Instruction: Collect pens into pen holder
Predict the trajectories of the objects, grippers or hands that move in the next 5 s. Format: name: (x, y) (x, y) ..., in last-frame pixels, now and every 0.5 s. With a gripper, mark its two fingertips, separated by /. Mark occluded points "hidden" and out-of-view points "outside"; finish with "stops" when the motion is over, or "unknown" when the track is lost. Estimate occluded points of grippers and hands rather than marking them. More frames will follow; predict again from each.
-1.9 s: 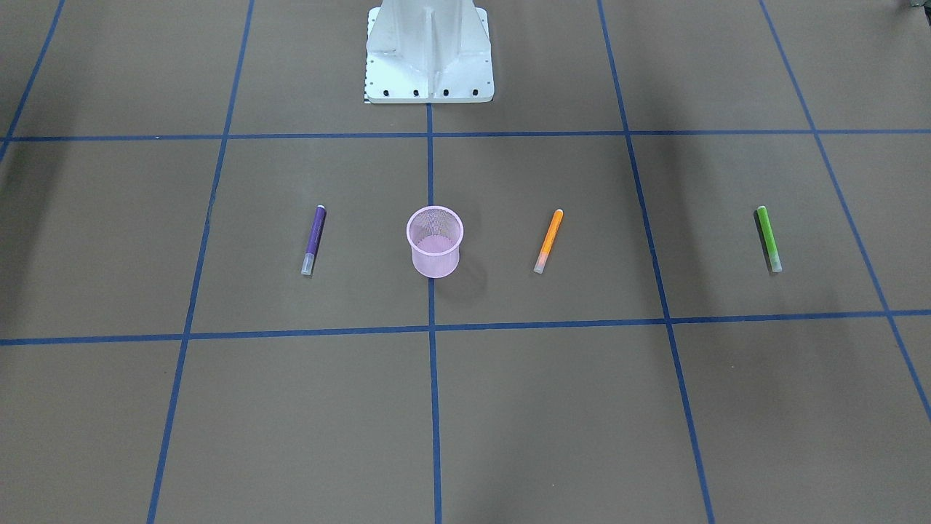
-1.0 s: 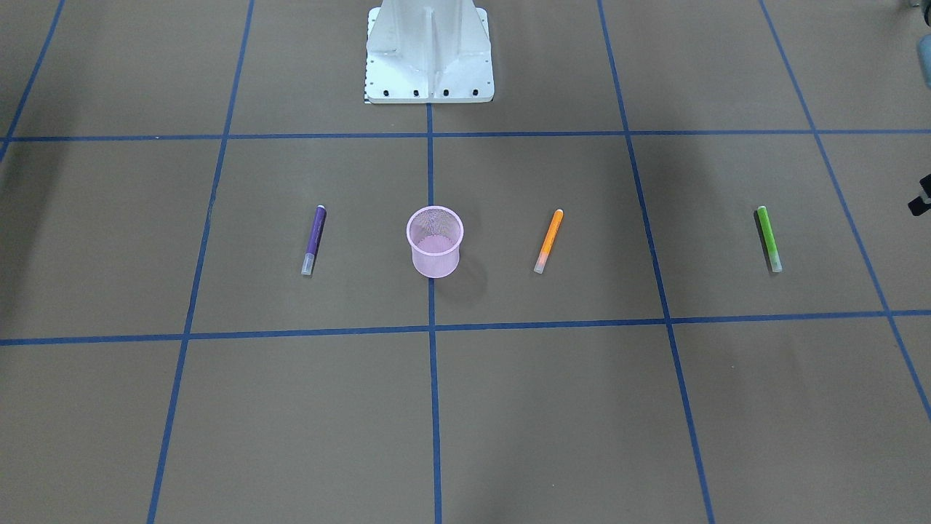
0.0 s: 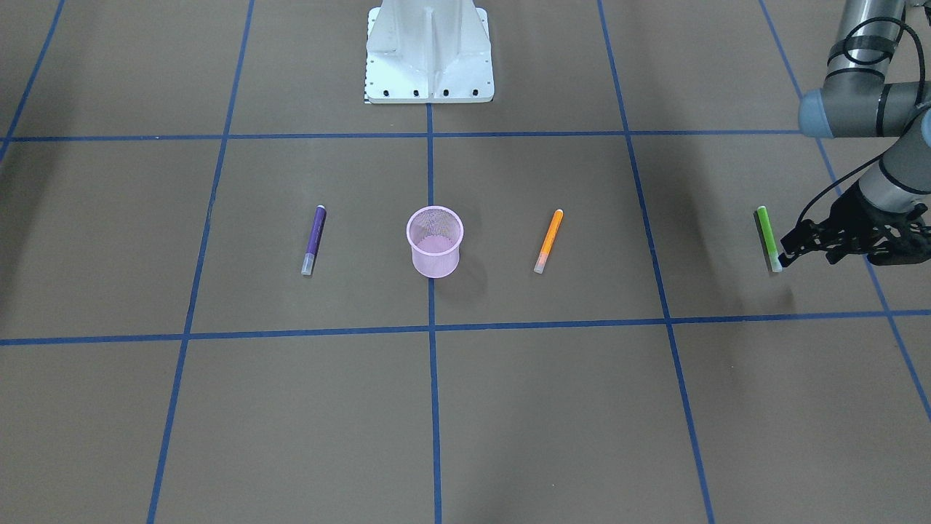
robot's left gripper: (826, 261)/(781, 263) (805, 265)/(762, 266) (787, 260)/(746, 260) (778, 244)/(740, 241) (785, 238)/(747, 235) (779, 240)/(747, 237) (778, 242)/(750, 240) (777, 243)/(754, 241) (774, 243)/(758, 242) stops

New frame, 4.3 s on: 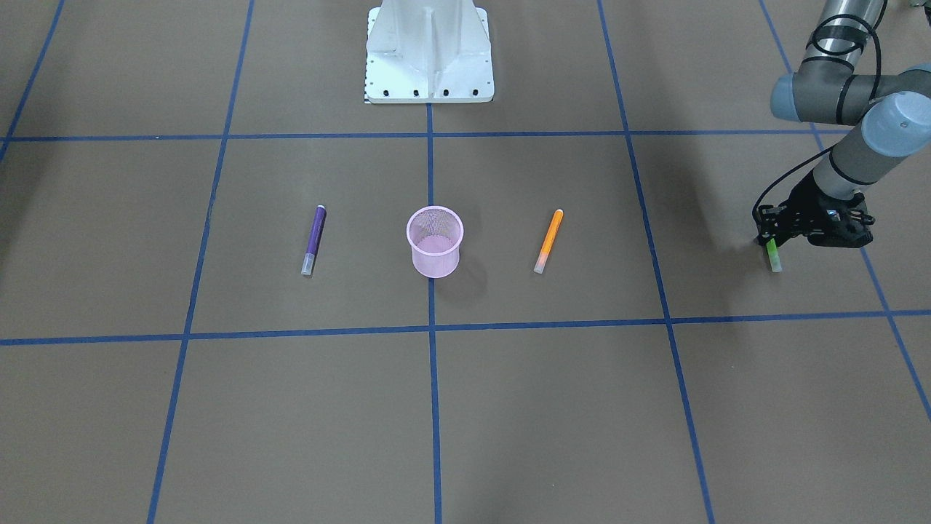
green pen: (768, 239) (775, 237) (782, 236) (787, 235) (776, 237) (766, 239) (755, 241) (744, 244) (735, 245) stops
robot's left gripper: (773, 243)/(759, 242) (771, 243)/(760, 243) (779, 245)/(771, 245) (790, 237)/(781, 237) (790, 238)/(780, 238) (772, 244)/(761, 244) (757, 246)/(746, 247) (745, 250)/(734, 251) (733, 249)/(722, 250) stops

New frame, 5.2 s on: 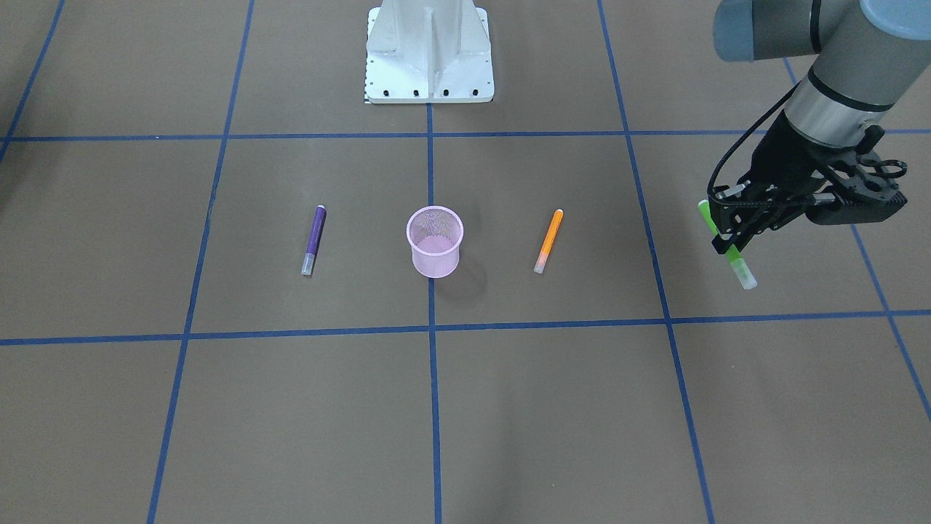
green pen: (727, 245) (727, 245) (727, 245) (726, 245) (726, 246) (721, 243) (698, 241) (626, 238) (562, 238) (519, 247) (475, 256)
robot's left gripper: (729, 249)/(718, 250) (729, 250)/(718, 250) (728, 250)/(717, 251) (728, 250)/(717, 251) (728, 250)/(716, 251) (725, 249)/(714, 250) (718, 248)/(707, 249) (654, 252)/(643, 254) (550, 232)/(539, 234) (476, 223)/(466, 224) (454, 259)/(444, 261)

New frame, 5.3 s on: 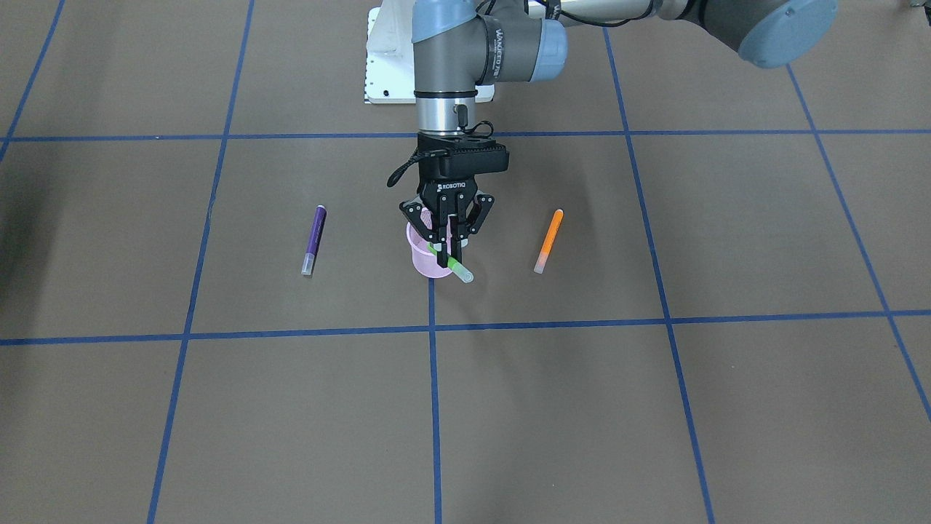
green pen: (449, 262) (445, 251) (441, 243) stops
yellow pen: hidden hidden hidden hidden hidden (0, 298) (28, 309) (61, 321) (89, 322) (114, 314) (131, 311)
robot's left gripper: (454, 264)/(444, 266) (450, 256)/(440, 258) (445, 243)/(436, 245) (453, 236)/(427, 239) (463, 193)/(405, 193) (517, 198)/(456, 199) (561, 220)/(503, 214) (554, 247)/(503, 234) (554, 253)/(506, 240) (563, 257)/(516, 245) (563, 259)/(521, 248)
robot's right gripper: outside outside outside outside outside outside outside (35, 363)/(23, 365) (80, 351)/(68, 353) (107, 341)/(94, 344) (119, 339)/(106, 342)

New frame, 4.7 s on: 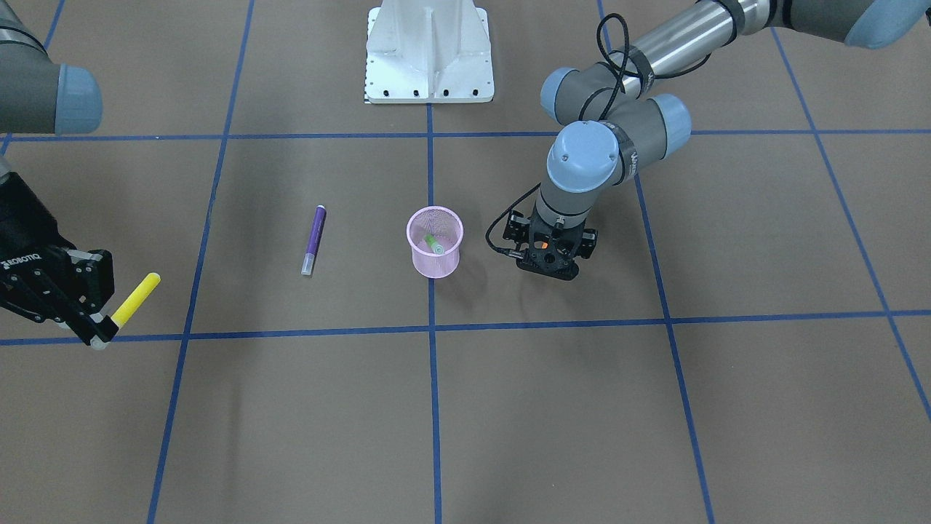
orange pen: (548, 240) (548, 240) (548, 240) (548, 241) (546, 241) (555, 245) (577, 253) (599, 261) (620, 267) (641, 273) (646, 276)
yellow pen: (125, 310) (135, 311) (141, 311) (143, 311) (144, 309) (159, 304) (194, 294) (236, 282) (319, 251) (403, 221) (420, 222)
robot's left gripper: (563, 258)/(518, 246) (562, 261)/(523, 251) (560, 263)/(526, 254) (553, 262)/(530, 256) (547, 259)/(533, 256) (541, 255)/(532, 253) (549, 259)/(539, 257) (610, 283)/(599, 281) (645, 291)/(634, 290) (651, 294)/(639, 293) (652, 296)/(640, 295)
robot's right gripper: (113, 339)/(100, 342) (124, 339)/(112, 342) (131, 339)/(118, 342) (132, 339)/(119, 342) (132, 338)/(120, 341) (133, 334)/(121, 337) (143, 328)/(130, 332) (232, 303)/(219, 306) (349, 243)/(337, 246) (411, 217)/(399, 218) (431, 229)/(419, 230)

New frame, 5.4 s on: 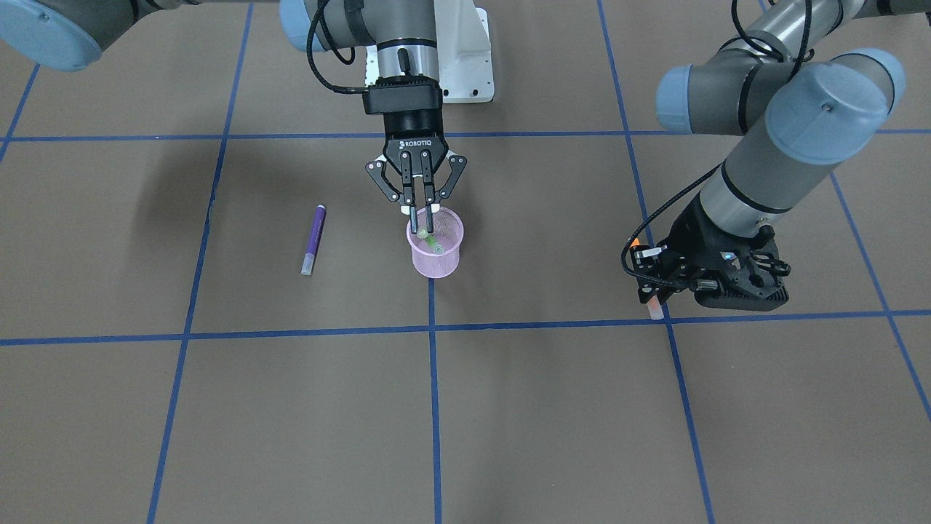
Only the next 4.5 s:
orange pen: (647, 278) (641, 279) (634, 279) (621, 277) (567, 262) (513, 246) (469, 235) (453, 235) (440, 238) (432, 248)
robot's left gripper: (653, 299)/(641, 298) (653, 300)/(642, 299) (652, 300)/(640, 300) (631, 300)/(619, 300) (582, 296)/(570, 296) (522, 265)/(510, 264) (481, 243)/(469, 242) (464, 238)/(452, 238) (449, 247)/(437, 247) (435, 259)/(423, 259)
robot's right gripper: (430, 234)/(419, 235) (431, 229)/(420, 230) (440, 226)/(403, 228) (452, 209)/(390, 215) (387, 238)/(327, 242) (340, 252)/(283, 252) (325, 260)/(269, 261) (321, 268)/(266, 268) stops

